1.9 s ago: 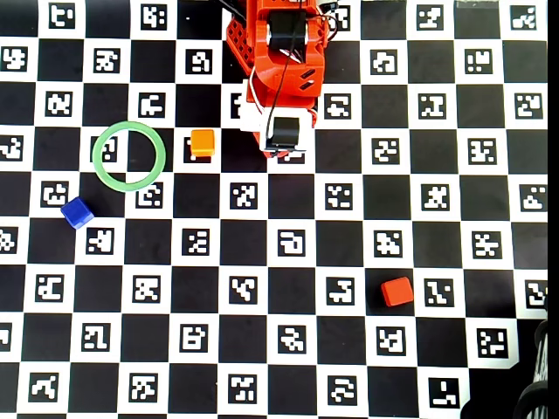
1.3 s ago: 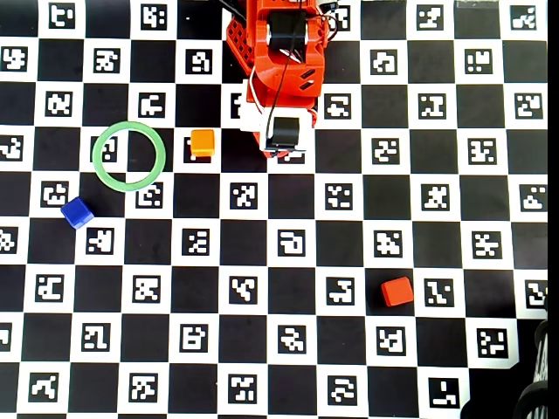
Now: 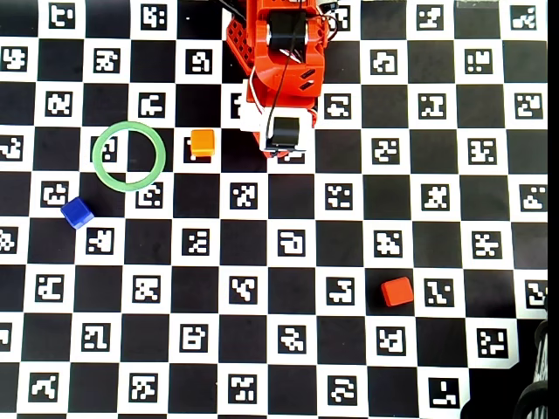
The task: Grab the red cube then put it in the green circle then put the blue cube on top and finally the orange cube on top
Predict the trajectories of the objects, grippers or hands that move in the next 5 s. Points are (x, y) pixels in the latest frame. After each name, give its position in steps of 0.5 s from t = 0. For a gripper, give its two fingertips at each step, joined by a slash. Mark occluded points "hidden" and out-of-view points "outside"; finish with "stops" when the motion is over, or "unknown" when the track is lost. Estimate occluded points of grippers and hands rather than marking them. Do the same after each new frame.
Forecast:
red robot gripper: (279, 138)/(286, 138) (279, 138)/(286, 138) (279, 138)/(286, 138) (287, 138)/(291, 137) (305, 140)/(304, 136) (330, 155)/(326, 147) (376, 227)/(371, 194) (412, 281)/(404, 230) (421, 303)/(412, 248) (413, 319)/(406, 262) (405, 330)/(400, 272)

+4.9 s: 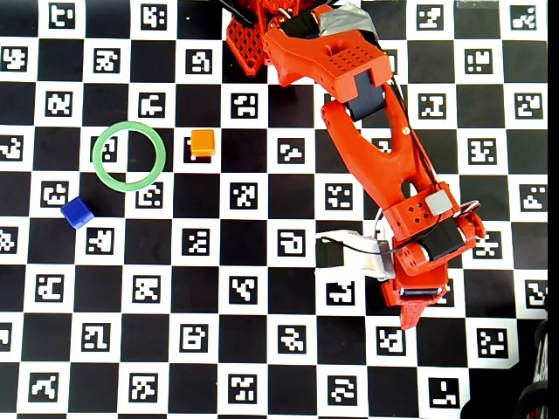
red robot gripper: (407, 328)/(401, 271) (397, 335)/(394, 276) (397, 337)/(394, 277) (404, 338)/(394, 277) (412, 338)/(394, 277) (413, 331)/(394, 277) (400, 302)/(394, 278) (407, 289)/(399, 265) (331, 254)/(325, 229) (253, 217)/(250, 193) (176, 177)/(176, 153)

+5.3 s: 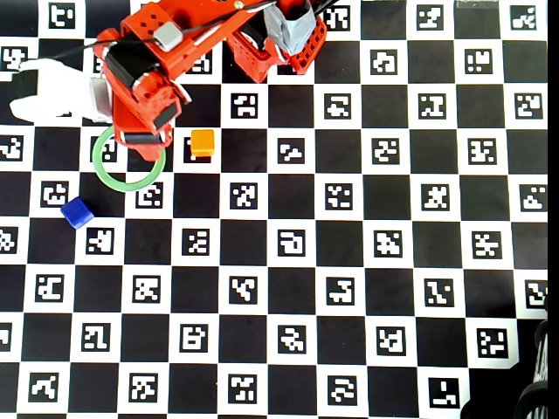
red cube: (154, 142) (142, 136) (140, 138) (140, 143) (140, 148) (134, 152) (130, 155) (129, 157) (127, 159) stops
red robot gripper: (154, 155)/(154, 130) (142, 148)/(142, 124) (139, 150)/(140, 126) (138, 155)/(140, 130) (138, 160)/(141, 135) (131, 164)/(134, 140) (128, 167)/(131, 142) (126, 169)/(130, 145) (125, 171)/(128, 147) stops

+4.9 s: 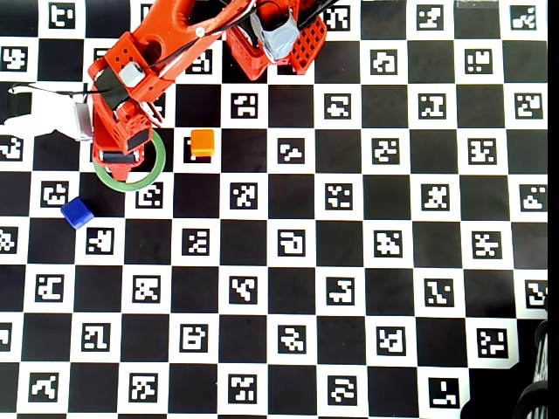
red robot gripper: (123, 175)/(127, 149) (126, 173)/(128, 148) (127, 181)/(129, 146) (128, 190)/(130, 145) (129, 198)/(130, 145) (130, 198)/(130, 144) (123, 198)/(124, 144) (106, 200)/(111, 146) (84, 212)/(96, 159) (73, 226)/(87, 173) (69, 240)/(83, 186)

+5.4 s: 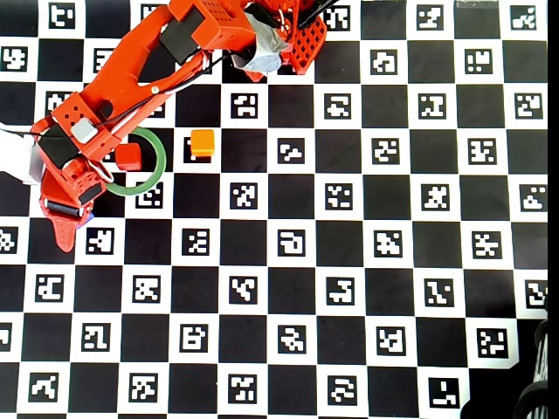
blue cube: (78, 213) (78, 213) (78, 213) (78, 213) (78, 213) (78, 213) (78, 213) (77, 214) (74, 216) (75, 200) (76, 184)
red robot gripper: (66, 251)/(79, 196) (64, 251)/(79, 197) (59, 250)/(80, 197) (52, 248)/(83, 198) (48, 246)/(85, 200) (46, 244)/(85, 202) (44, 240)/(85, 203) (49, 234)/(84, 204) (65, 222)/(84, 207) (65, 206)/(85, 192) (66, 191)/(85, 176)

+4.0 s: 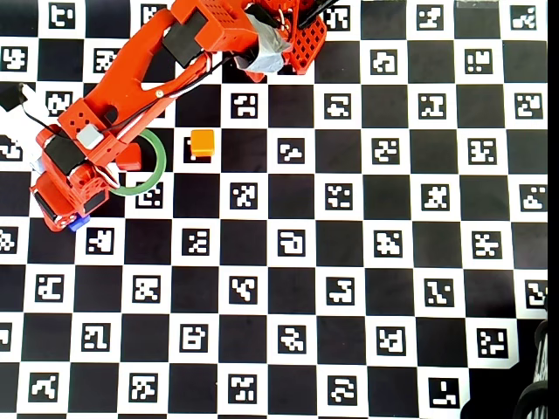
blue cube: (74, 216) (75, 200) (76, 184) (83, 171) (96, 159) (109, 148) (117, 142) (121, 141) (117, 150) (112, 155) (110, 154)
red robot gripper: (65, 222)/(84, 207) (65, 206)/(85, 192) (66, 191)/(85, 176) (75, 179)/(92, 162) (89, 169)/(101, 149) (103, 159)/(111, 136) (115, 155)/(118, 130) (122, 155)/(121, 129) (117, 163)/(116, 139) (112, 168)/(112, 143) (110, 167)/(110, 142)

